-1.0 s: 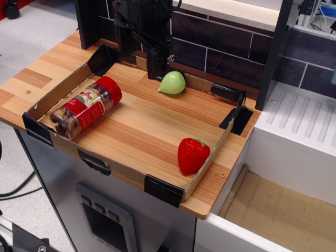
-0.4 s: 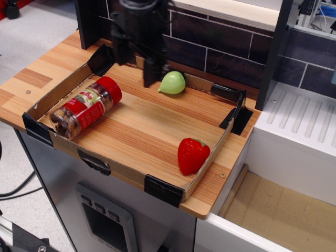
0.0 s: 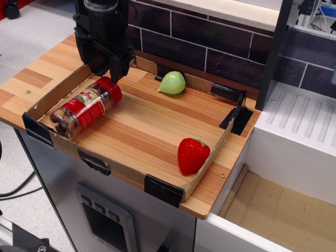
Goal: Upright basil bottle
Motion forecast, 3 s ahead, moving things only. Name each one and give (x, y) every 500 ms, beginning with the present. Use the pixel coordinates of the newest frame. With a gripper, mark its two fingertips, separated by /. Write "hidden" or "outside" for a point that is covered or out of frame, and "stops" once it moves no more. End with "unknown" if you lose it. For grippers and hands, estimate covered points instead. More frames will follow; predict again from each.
basil bottle with red cap: (86, 108) (85, 107) (84, 106) (86, 106) (95, 88) (101, 74) (103, 69)
black robot gripper: (88, 62)/(116, 82) (89, 74)/(119, 90) (88, 84)/(117, 102) (93, 87)/(120, 105) (95, 65)/(123, 82) (90, 49)/(119, 63) (89, 43)/(117, 59)

